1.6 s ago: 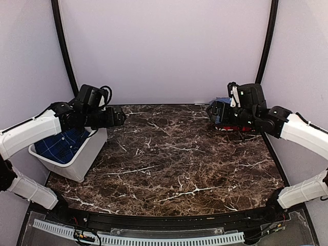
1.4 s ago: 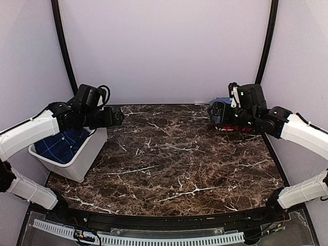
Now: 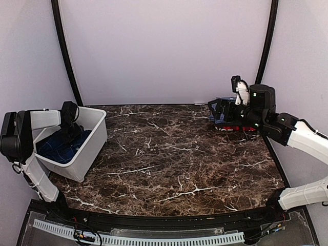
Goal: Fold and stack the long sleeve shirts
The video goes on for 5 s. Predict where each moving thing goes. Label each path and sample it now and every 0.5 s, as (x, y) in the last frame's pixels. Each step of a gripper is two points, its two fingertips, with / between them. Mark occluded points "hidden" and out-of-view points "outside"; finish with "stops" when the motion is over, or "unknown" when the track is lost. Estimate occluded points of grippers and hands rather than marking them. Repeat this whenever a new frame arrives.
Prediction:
blue plaid shirt: (63, 146) (74, 120) (101, 100) (158, 95) (181, 151) (198, 150) (201, 152) (201, 153) (201, 152) (195, 149) (191, 147)
robot's left gripper: (73, 141)/(75, 139) (70, 119)/(71, 119) (83, 81)/(83, 80) (151, 84)/(151, 84) (156, 126)/(164, 118) (139, 132)/(150, 125) (158, 153)/(169, 149) (171, 161)/(181, 157) (181, 155)/(181, 154) (165, 117)/(165, 117) (152, 114)/(162, 111)
robot's right gripper: (209, 104)/(227, 104) (210, 100)/(228, 101) (210, 98)/(228, 99) (216, 91)/(235, 92) (212, 98)/(232, 97) (201, 124)/(219, 120) (202, 137)/(220, 132) (207, 142)/(225, 139) (207, 142)/(226, 140) (208, 142)/(227, 139) (204, 147)/(223, 144)

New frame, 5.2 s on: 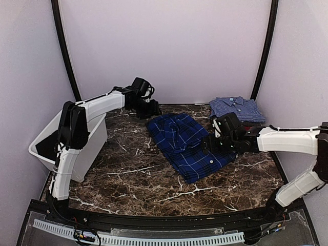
blue plaid shirt: (190, 147) (190, 147) (190, 147) (185, 143) (180, 141) (181, 146) stops
robot's left gripper: (152, 117)/(162, 114) (164, 134)/(173, 132) (168, 140)/(176, 138) (161, 133)/(170, 130) (156, 124)/(164, 122) (156, 125)/(164, 123) (156, 115)/(166, 113) (172, 142)/(180, 143) (180, 151)/(189, 153) (188, 149)/(198, 151) (190, 144)/(195, 145)
robot's right gripper: (201, 145)/(219, 142) (189, 142)/(204, 139) (189, 146)/(198, 144) (195, 137)/(196, 137) (209, 169)/(210, 169) (204, 168)/(217, 168) (200, 150)/(214, 148) (206, 146)/(211, 145) (214, 150)/(215, 150) (209, 147)/(216, 146) (207, 147)/(215, 146)

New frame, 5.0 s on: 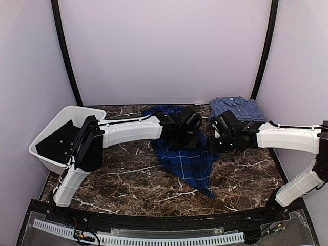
blue plaid shirt: (180, 146) (180, 146) (180, 146) (183, 149) (184, 154) (183, 158) (183, 158) (183, 160) (184, 163) (186, 166) (186, 166)
robot's left gripper: (191, 144)/(195, 145) (190, 145)/(198, 146) (189, 149)/(197, 150) (192, 152)/(192, 152) (186, 165)/(187, 165) (174, 188)/(180, 190) (170, 174)/(177, 176) (173, 182)/(180, 184) (165, 199)/(167, 200) (158, 200)/(160, 201) (152, 166)/(157, 167)
robot's right gripper: (206, 147)/(214, 146) (202, 149)/(210, 148) (208, 148)/(209, 148) (213, 147)/(213, 147) (227, 154)/(227, 154) (227, 160)/(234, 161) (207, 160)/(216, 158) (205, 178)/(210, 177) (223, 187)/(223, 187) (225, 177)/(231, 177) (206, 153)/(218, 153)

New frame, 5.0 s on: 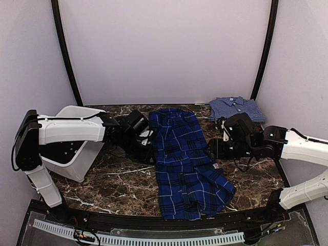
robot's left gripper: (150, 163)/(156, 164) (127, 145)/(133, 144) (111, 133)/(116, 132) (115, 127)/(122, 126) (152, 137)/(160, 138) (178, 155)/(188, 158) (180, 161)/(187, 165) (180, 160)/(180, 160) (168, 155)/(168, 155) stops
robot's right gripper: (204, 150)/(216, 151) (201, 137)/(213, 139) (198, 142)/(211, 144) (197, 147)/(209, 147) (198, 146)/(210, 147) (200, 149)/(212, 150) (201, 149)/(213, 149) (201, 150)/(213, 151) (196, 146)/(206, 147) (192, 148)/(198, 149) (196, 143)/(196, 143)

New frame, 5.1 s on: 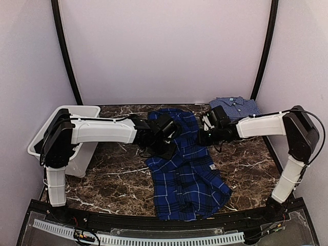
blue plaid shirt: (183, 166) (184, 162) (184, 153) (184, 151) (184, 151) (172, 148) (170, 148) (171, 149) stops
robot's left gripper: (169, 154)/(169, 154) (157, 147)/(157, 147) (127, 114)/(127, 114) (97, 80)/(97, 80) (90, 79)/(90, 79) (75, 79)/(75, 79) (80, 78)/(80, 78) (122, 107)/(122, 107) (116, 116)/(118, 116) (116, 121)/(128, 120) (127, 151)/(140, 150)
robot's right gripper: (197, 141)/(197, 141) (207, 112)/(207, 112) (235, 79)/(235, 79) (247, 76)/(247, 76) (253, 77)/(254, 77) (256, 80)/(256, 80) (258, 75)/(258, 75) (225, 92)/(225, 92) (217, 115)/(224, 116) (202, 143)/(210, 143) (198, 179)/(207, 177)

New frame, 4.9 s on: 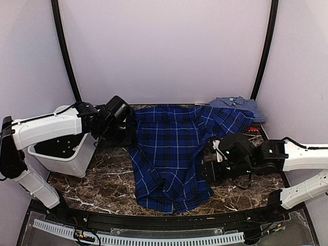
blue plaid shirt: (173, 151) (173, 151) (173, 151) (173, 151) (173, 151) (172, 154) (169, 158) stops
robot's left gripper: (124, 144)/(137, 143) (142, 171)/(156, 170) (146, 173)/(158, 172) (147, 173)/(157, 172) (152, 175)/(155, 174) (129, 180)/(129, 180) (110, 192)/(110, 192) (100, 193)/(109, 191) (107, 171)/(117, 169) (132, 162)/(142, 161) (150, 146)/(158, 144)
robot's right gripper: (198, 173)/(206, 172) (196, 188)/(204, 187) (193, 190)/(200, 189) (193, 192)/(196, 192) (196, 192)/(196, 192) (216, 185)/(216, 185) (230, 187)/(230, 187) (229, 183)/(235, 185) (217, 184)/(226, 185) (203, 200)/(213, 198) (212, 179)/(224, 179)

